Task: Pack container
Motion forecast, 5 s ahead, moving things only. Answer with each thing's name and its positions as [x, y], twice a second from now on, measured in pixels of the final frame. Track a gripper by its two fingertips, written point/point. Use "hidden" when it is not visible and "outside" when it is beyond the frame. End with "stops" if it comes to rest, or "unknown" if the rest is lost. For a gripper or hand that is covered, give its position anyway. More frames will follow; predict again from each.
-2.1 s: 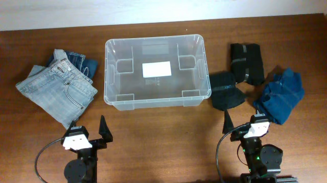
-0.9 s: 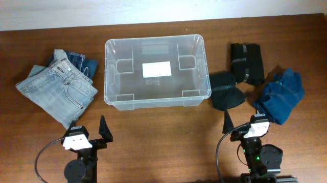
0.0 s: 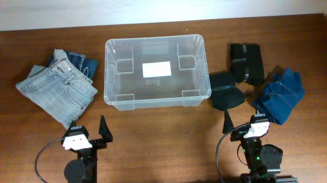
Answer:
light blue folded jeans: [58, 89] [58, 89] [58, 89] [58, 89] [58, 89] [58, 89] [58, 89] [67, 82] [74, 74] [89, 65] [123, 51]
dark blue folded jeans: [68, 76] [68, 76] [68, 76] [68, 76] [68, 76] [68, 76] [68, 76] [69, 72] [70, 68] stops
left gripper: [73, 119]/[102, 115] [74, 117]/[103, 113] [75, 115]/[104, 111] [77, 73]/[98, 83] [62, 57]/[75, 74] [38, 82]/[54, 90] [37, 100]/[53, 106] [53, 91]/[65, 97] [66, 81]/[74, 88] [81, 70]/[86, 75] [119, 56]/[123, 58]

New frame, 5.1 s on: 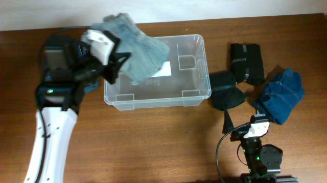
clear plastic bin: [157, 72] [157, 72] [157, 72] [157, 72] [157, 72] [156, 71] [152, 70] [149, 69] stops
light blue folded jeans: [130, 48] [152, 66] [145, 76] [144, 77] [143, 77] [142, 77] [138, 74] [135, 73] stops
left gripper: [127, 53]/[130, 55] [150, 67]/[152, 69] [146, 64]/[146, 80] [146, 55]/[146, 64] [145, 60]/[144, 69] [145, 68]/[142, 80] [141, 66]/[137, 80] [139, 70]/[135, 83] [138, 75]/[134, 87] [89, 41]/[90, 57] [80, 49]/[81, 61]

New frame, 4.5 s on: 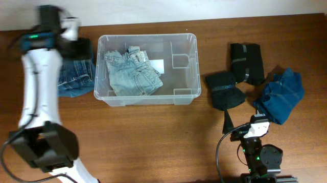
dark blue folded jeans: [69, 68] [71, 67] [73, 66] [75, 65] [76, 55] [92, 40] [121, 54] [130, 62] [127, 67] [127, 68] [127, 69]
left gripper: [89, 41]/[90, 57] [80, 49]/[81, 61] [72, 57]/[72, 64] [63, 65]/[63, 68] [64, 45]/[64, 48] [78, 26]/[78, 30] [115, 39]/[115, 44] [128, 45]/[128, 51] [122, 34]/[122, 48] [125, 39]/[123, 53] [124, 42]/[122, 56]

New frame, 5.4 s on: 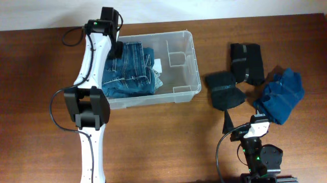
left gripper: [122, 44]/[121, 57] [119, 32]/[118, 50] [105, 15]/[105, 39] [82, 12]/[85, 42] [56, 16]/[63, 47] [60, 36]/[66, 57] [71, 47]/[75, 66] stops
right gripper: [225, 109]/[256, 105] [225, 109]/[256, 105] [225, 109]/[256, 105] [225, 109]/[256, 105] [223, 109]/[254, 105] [224, 109]/[250, 101] [233, 106]/[241, 87] [264, 93]/[269, 79] [299, 105]/[293, 95] [286, 109]/[286, 95] [282, 105]/[283, 98]

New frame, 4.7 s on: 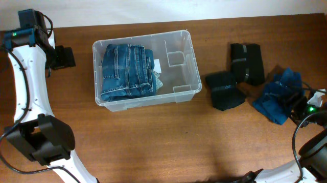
teal blue folded garment: [279, 97] [278, 94] [220, 65] [173, 45] [172, 60] [171, 69] stops
black taped garment bundle: [247, 64] [247, 64] [247, 64] [247, 64] [247, 64] [247, 64] [247, 64] [247, 64] [247, 62] [210, 36] [182, 52]
right gripper: [283, 107]/[283, 97] [282, 103]/[283, 99] [225, 76]/[225, 72] [180, 55]/[179, 49] [180, 57]/[180, 45] [216, 54]/[217, 38] [256, 57]/[257, 40] [253, 63]/[252, 52] [253, 58]/[253, 53] [222, 34]/[222, 30] [183, 51]/[182, 47]

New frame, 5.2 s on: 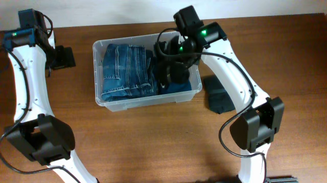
black taped garment bundle: [172, 63] [173, 71] stops
dark gray taped garment bundle: [223, 94] [223, 94] [223, 94] [223, 94] [223, 94] [223, 94] [226, 80] [209, 48] [152, 48] [150, 63] [140, 64]
right gripper: [168, 62]/[166, 58] [172, 60]/[169, 41] [165, 79]/[157, 65] [191, 61]/[188, 40] [227, 76]/[229, 54] [230, 87]/[231, 74] [230, 77]/[230, 73] [215, 47]/[215, 42] [154, 50]/[153, 46] [150, 63]/[148, 58] [144, 62]/[142, 57]

